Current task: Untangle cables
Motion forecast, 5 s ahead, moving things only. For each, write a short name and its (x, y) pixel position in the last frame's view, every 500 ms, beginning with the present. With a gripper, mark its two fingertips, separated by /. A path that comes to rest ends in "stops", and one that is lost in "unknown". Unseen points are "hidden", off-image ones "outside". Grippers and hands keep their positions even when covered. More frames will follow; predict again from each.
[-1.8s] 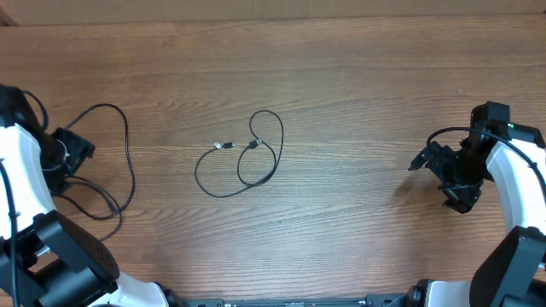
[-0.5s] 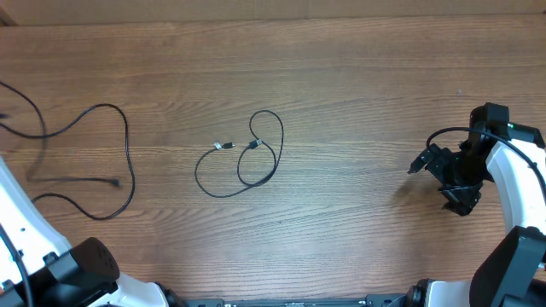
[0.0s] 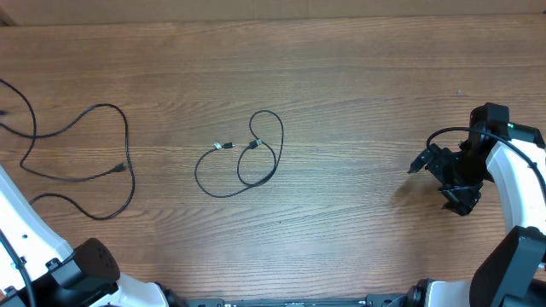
thick black USB cable: (47, 148) (46, 138) (42, 123) (34, 104) (68, 147) stops
robot's left gripper: outside outside outside outside outside (51, 76)/(91, 45) (172, 75)/(219, 76) (187, 137)/(230, 139) (222, 159)/(258, 172) (246, 169)/(280, 188) (255, 162)/(284, 179)

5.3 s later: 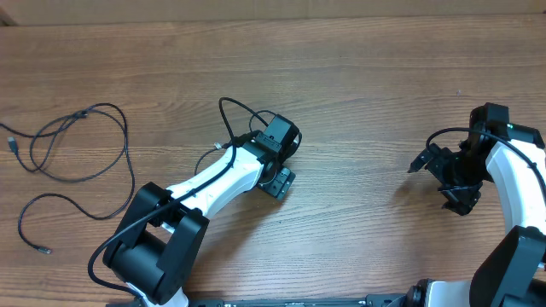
thin black cable with white tag: (245, 158) (245, 158) (245, 158) (245, 158) (244, 155) (242, 150) (234, 146) (225, 153) (227, 158) stops
robot's left gripper: (252, 171)/(278, 185) (249, 188)/(265, 197) (234, 179)/(260, 182) (236, 139)/(261, 142) (238, 144)/(260, 150) (246, 156)/(246, 156) (210, 72)/(210, 72) (161, 121)/(182, 122) (173, 121)/(207, 121) (215, 143)/(252, 151) (232, 165)/(265, 175)

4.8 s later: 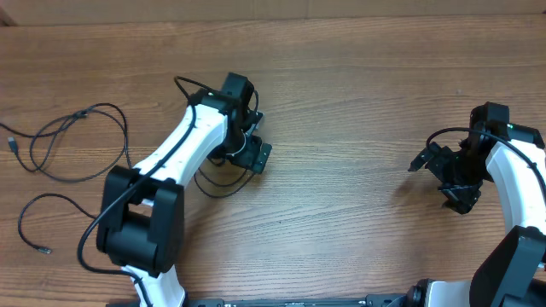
thin black cable with white tag: (227, 158) (227, 158) (217, 155) (194, 146) (172, 138) (131, 143) (87, 157) (107, 178) stops
robot's left gripper: (228, 159)/(263, 168) (241, 171)/(262, 178) (252, 184)/(254, 185) (254, 168)/(254, 168) (189, 111)/(190, 111) (61, 100)/(61, 100) (40, 101)/(42, 100) (29, 101)/(41, 96) (71, 103)/(106, 86) (154, 123)/(193, 112) (177, 166)/(218, 157)
robot's right gripper: (411, 172)/(443, 202) (411, 172)/(443, 202) (411, 172)/(443, 202) (411, 173)/(443, 203) (411, 172)/(443, 202) (411, 172)/(443, 202) (411, 173)/(443, 203) (411, 173)/(443, 203) (411, 173)/(443, 203) (361, 160)/(395, 177) (338, 149)/(373, 156)

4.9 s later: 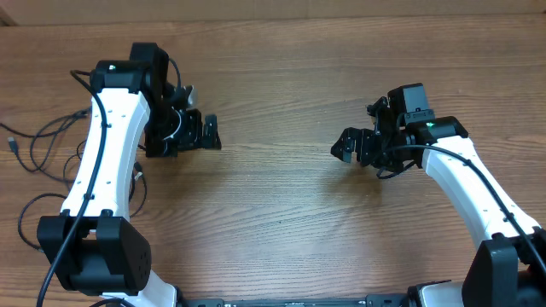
robot's left gripper: (178, 156)/(219, 147) (172, 180)/(215, 171) (177, 176)/(225, 178) (154, 201)/(206, 205) (128, 217)/(183, 216) (128, 233)/(182, 230) stops
robot's right gripper: (335, 152)/(370, 159) (352, 154)/(390, 162) (357, 164)/(396, 172) (366, 164)/(408, 169) (374, 176)/(416, 179) (373, 173)/(415, 176) (376, 167)/(419, 170) (378, 142)/(421, 145) (401, 134)/(449, 138) (404, 141)/(451, 141) (402, 158)/(447, 154)

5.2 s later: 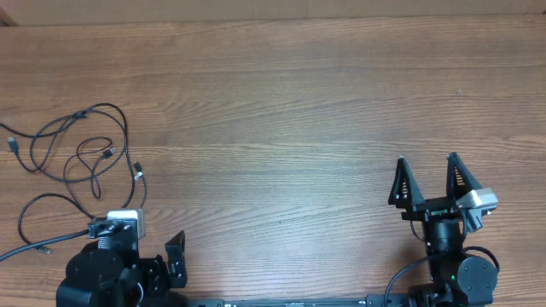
robot's left gripper: (128, 236)/(182, 233) (128, 236)/(182, 233) (128, 236)/(182, 233) (128, 236)/(182, 233) (128, 236)/(182, 233) (128, 236)/(182, 233) (128, 236)/(182, 233) (145, 210)/(195, 207) (156, 183)/(203, 183) (148, 174)/(196, 176) (158, 170)/(205, 176)
robot's right gripper: (404, 161)/(450, 156) (404, 165)/(450, 159) (386, 173)/(428, 170) stops

